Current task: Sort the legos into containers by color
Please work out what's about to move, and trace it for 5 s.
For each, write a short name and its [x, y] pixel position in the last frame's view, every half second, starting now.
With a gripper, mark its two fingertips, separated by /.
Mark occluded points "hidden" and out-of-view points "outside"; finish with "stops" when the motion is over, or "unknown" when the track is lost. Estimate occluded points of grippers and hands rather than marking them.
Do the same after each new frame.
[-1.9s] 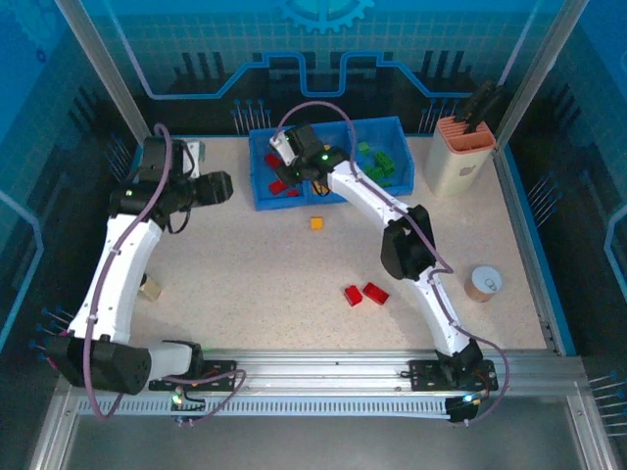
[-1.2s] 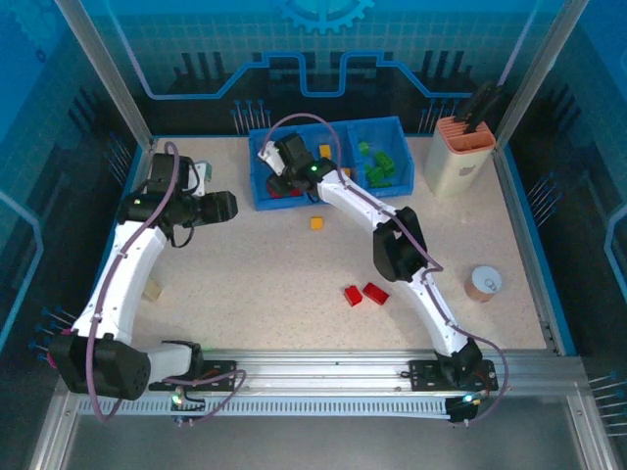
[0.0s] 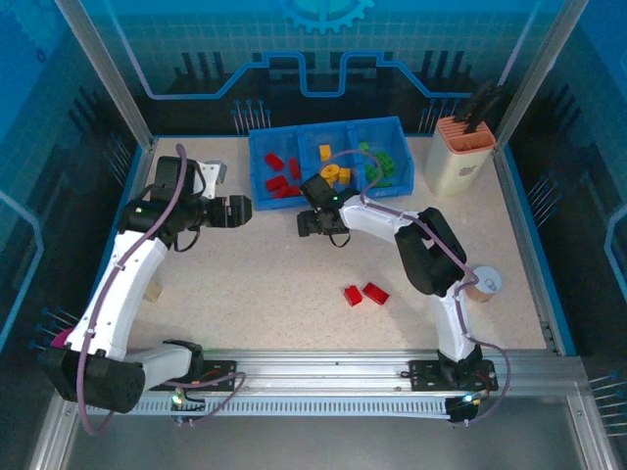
yellow lego brick: hidden hidden [317, 222] hidden hidden hidden hidden [331, 170] stops
robot's left gripper: [219, 208]/[248, 209] [220, 208]/[248, 209] [218, 210]/[247, 211] [217, 210]/[245, 211] [215, 210]/[243, 211] [217, 211]/[245, 212] [220, 210]/[248, 211] [228, 211]/[257, 215] [230, 213]/[259, 216] stops
robot's right gripper: [307, 229]/[334, 226] [308, 226]/[331, 225] [314, 222]/[324, 222] [326, 182]/[336, 181] [325, 166]/[334, 164] [322, 170]/[336, 167] [342, 183]/[362, 180] [398, 252]/[430, 257] [400, 265]/[421, 268] [402, 264]/[412, 265] [353, 176]/[363, 173]

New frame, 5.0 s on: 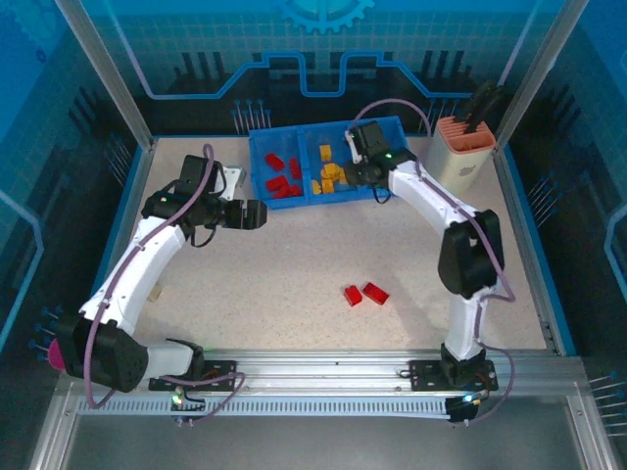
long red lego brick: [375, 293] [375, 293] [375, 293] [375, 293] [375, 293] [376, 294] [376, 295] [336, 213] hidden hidden [270, 192]
robot's left gripper: [234, 212]/[263, 215] [234, 213]/[262, 215] [239, 209]/[267, 210] [241, 213]/[268, 213] [241, 212]/[269, 213] [241, 211]/[269, 212] [242, 212]/[269, 213] [237, 211]/[265, 212] [228, 220]/[258, 222] [231, 230]/[260, 231] [257, 257]/[286, 259]
robot's right gripper: [352, 175]/[362, 172] [334, 177]/[342, 172] [331, 188]/[345, 179] [359, 233]/[381, 224] [367, 286]/[395, 277] [366, 294]/[388, 287] [370, 295]/[380, 291] [329, 211]/[338, 206] [276, 180]/[283, 175] [267, 180]/[275, 170] [265, 180]/[278, 164]

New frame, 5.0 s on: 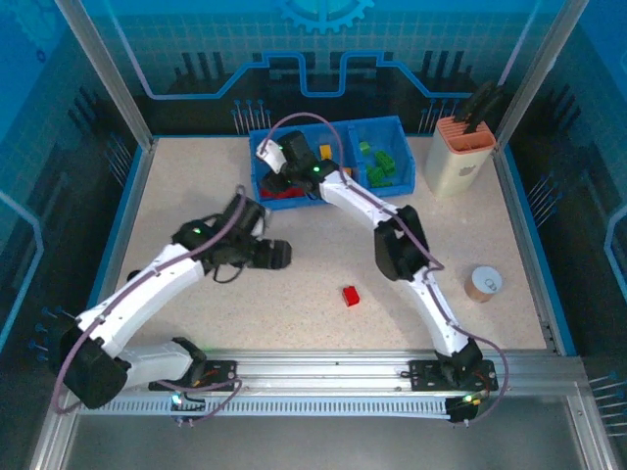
robot's left gripper: [256, 256]/[285, 258] [313, 288]/[344, 291] [336, 286]/[366, 284] [334, 291]/[363, 288] [336, 294]/[357, 291] [337, 295]/[351, 294] [328, 291]/[338, 290] [291, 215]/[302, 213] [274, 153]/[284, 151] [280, 152]/[290, 149] [275, 157]/[284, 154]
robot's right gripper: [265, 180]/[277, 164] [339, 159]/[360, 147] [370, 204]/[395, 194] [371, 206]/[410, 193] [374, 206]/[414, 194] [374, 206]/[413, 194] [388, 202]/[425, 195] [385, 207]/[420, 200] [375, 209]/[408, 201] [369, 213]/[401, 204] [361, 214]/[393, 203]

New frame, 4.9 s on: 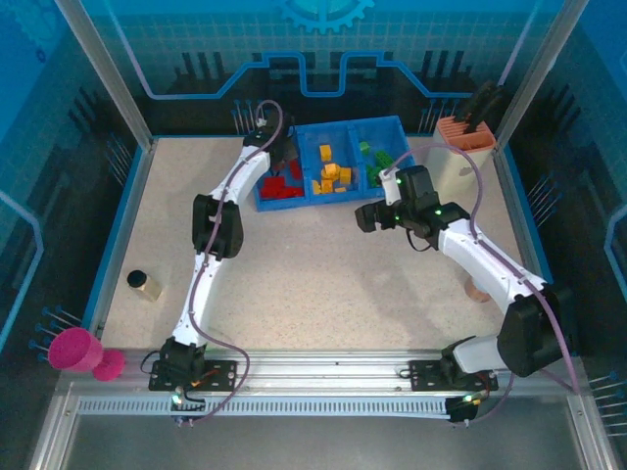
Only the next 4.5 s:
robot's left gripper: [276, 156]/[285, 153] [269, 158]/[288, 151] [252, 104]/[281, 101] [192, 211]/[227, 209] [195, 232]/[227, 228] [201, 220]/[233, 218] [201, 220]/[234, 218] [201, 220]/[234, 218] [202, 220]/[234, 218] [205, 217]/[237, 216]
robot's right gripper: [362, 214]/[394, 204] [360, 213]/[393, 201] [347, 213]/[380, 200] [356, 223]/[389, 209] [363, 228]/[396, 213] [385, 237]/[420, 227] [414, 243]/[451, 240] [406, 231]/[440, 227] [404, 217]/[437, 212] [402, 220]/[435, 214]

